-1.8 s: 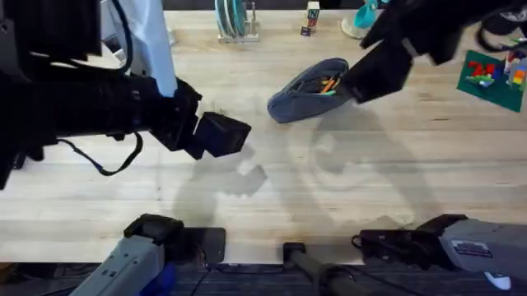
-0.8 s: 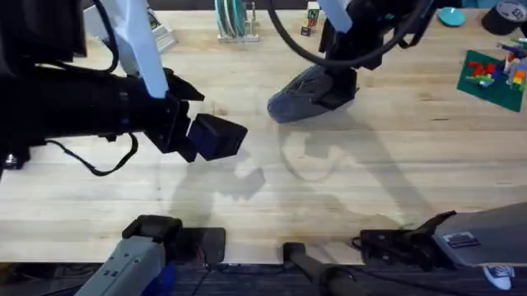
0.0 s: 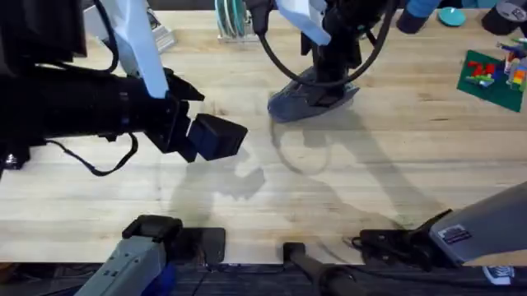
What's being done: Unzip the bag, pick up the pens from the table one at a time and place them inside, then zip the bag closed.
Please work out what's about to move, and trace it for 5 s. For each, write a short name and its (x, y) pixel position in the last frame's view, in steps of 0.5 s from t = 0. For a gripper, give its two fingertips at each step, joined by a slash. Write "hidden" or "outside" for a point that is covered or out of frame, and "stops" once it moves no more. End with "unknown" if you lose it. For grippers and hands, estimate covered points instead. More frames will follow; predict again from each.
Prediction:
robot's left gripper: (204, 98)/(241, 125) (204, 97)/(241, 125) (204, 97)/(241, 125) (204, 97)/(241, 125) (204, 97)/(241, 125) (204, 97)/(241, 125) (205, 97)/(241, 125) (230, 95)/(257, 121) (243, 87)/(264, 113) (248, 89)/(265, 118) (256, 86)/(270, 117)
robot's right gripper: (305, 97)/(302, 55) (301, 97)/(294, 56) (295, 104)/(287, 68) (290, 104)/(284, 74) (287, 90)/(287, 89) stops

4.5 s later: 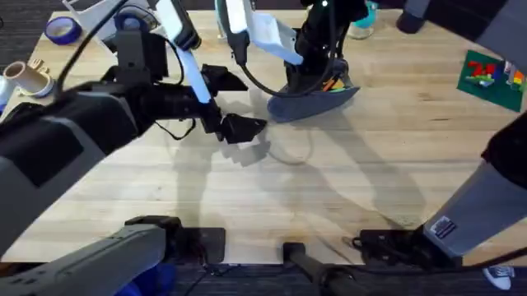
robot's left gripper: (248, 89)/(265, 118) (256, 86)/(270, 117) (261, 81)/(273, 110) (269, 86)/(281, 113) (276, 99)/(277, 100) stops
robot's right gripper: (289, 91)/(289, 91) (289, 91)/(289, 91) (289, 91)/(289, 91) (289, 91)/(289, 91) (289, 91)/(289, 91) (290, 90)/(290, 90) (293, 86)/(293, 86) (301, 83)/(301, 83) (315, 81)/(315, 81) (329, 76)/(329, 76) (346, 70)/(347, 70)

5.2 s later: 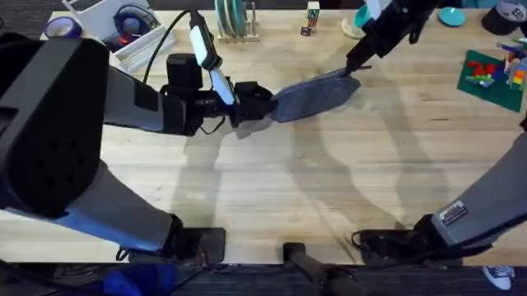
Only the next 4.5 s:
robot's left gripper: (276, 100)/(276, 100) (276, 100)/(276, 101) (276, 101)/(276, 101) (277, 101)/(277, 101) (277, 101)/(277, 101) (270, 88)/(283, 113) (265, 72)/(282, 98) (243, 50)/(271, 78) (211, 67)/(251, 86) (192, 104)/(235, 113)
robot's right gripper: (350, 67)/(350, 67) (363, 72)/(363, 72) (366, 69)/(366, 69) (372, 81)/(372, 81) (389, 86)/(389, 86) (383, 88)/(396, 86) (376, 89)/(402, 85) (371, 81)/(402, 74) (382, 92)/(417, 81) (388, 109)/(425, 97)

